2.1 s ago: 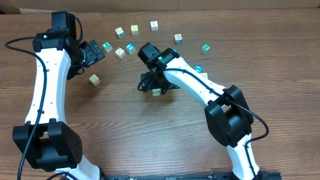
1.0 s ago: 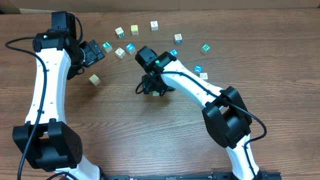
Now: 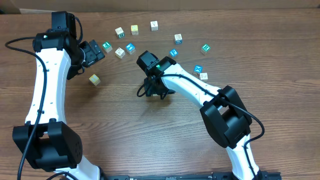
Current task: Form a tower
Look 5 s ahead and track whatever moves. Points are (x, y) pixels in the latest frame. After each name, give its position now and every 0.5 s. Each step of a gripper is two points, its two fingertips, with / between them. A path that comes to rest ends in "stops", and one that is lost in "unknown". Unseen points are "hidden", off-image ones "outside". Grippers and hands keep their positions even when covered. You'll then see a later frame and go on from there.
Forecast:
green-lettered block: (156, 91) (156, 91) (156, 91) (156, 91) hidden hidden hidden hidden hidden hidden (162, 92)
robot's right gripper: (152, 92)/(167, 90) (153, 91)/(166, 90) (153, 91)/(166, 90) (153, 91)/(166, 90) (156, 91)/(163, 90) (157, 91)/(162, 90) (158, 91)/(163, 91) (161, 92)/(166, 92) (160, 92)/(167, 92) (156, 92)/(172, 91) (150, 79)/(170, 77)

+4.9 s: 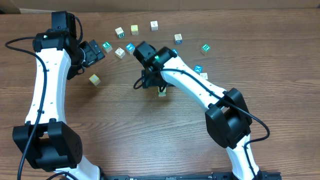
robot's right gripper: (150, 83)/(170, 81) (152, 82)/(176, 79) (153, 88)/(176, 86) (157, 90)/(173, 89) (159, 90)/(171, 89) (158, 91)/(170, 90) (159, 91)/(168, 91) stops

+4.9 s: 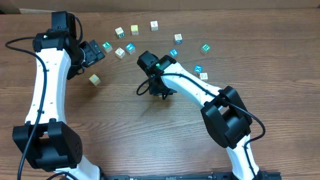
robot's right gripper: (161, 91)/(167, 91) (157, 92)/(171, 91) (145, 65)/(170, 62) (185, 51)/(209, 54) (196, 69)/(217, 73) (199, 73)/(214, 76) (202, 77)/(213, 79) (198, 82)/(209, 84) (191, 84)/(203, 86) (196, 79)/(208, 82) (199, 80)/(205, 82)

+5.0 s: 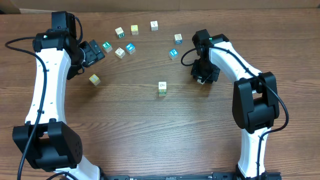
white picture block: (201, 80) (198, 82) (195, 82) (193, 82) (193, 82) hidden hidden hidden hidden hidden hidden
robot's right gripper: (199, 80)/(205, 82) (195, 82)/(201, 84) (189, 83)/(199, 85) (183, 60)/(200, 63) (158, 69)/(183, 69) (149, 85)/(173, 83) (153, 91)/(172, 90) (157, 91)/(173, 90) stops

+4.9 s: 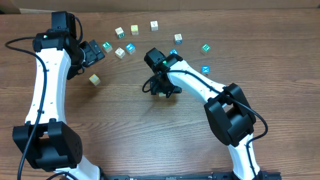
robot's right gripper: (157, 91)/(173, 90) (157, 91)/(172, 90) (160, 91)/(169, 91) (160, 92)/(170, 90) (155, 90)/(174, 87) (151, 81)/(173, 79) (155, 77)/(177, 78) (155, 87)/(173, 90) (158, 86)/(170, 88) stops

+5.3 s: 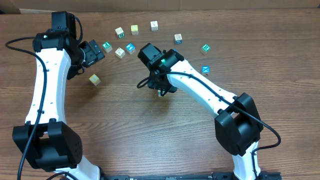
robot's right gripper: (157, 85)/(168, 87) (158, 87)/(168, 88) (160, 87)/(167, 88) (161, 88)/(167, 88) (161, 89)/(167, 88) (161, 89)/(167, 88) (160, 90)/(169, 87) (150, 86)/(173, 79) (153, 92)/(171, 87) (155, 93)/(169, 89) (156, 90)/(169, 87)

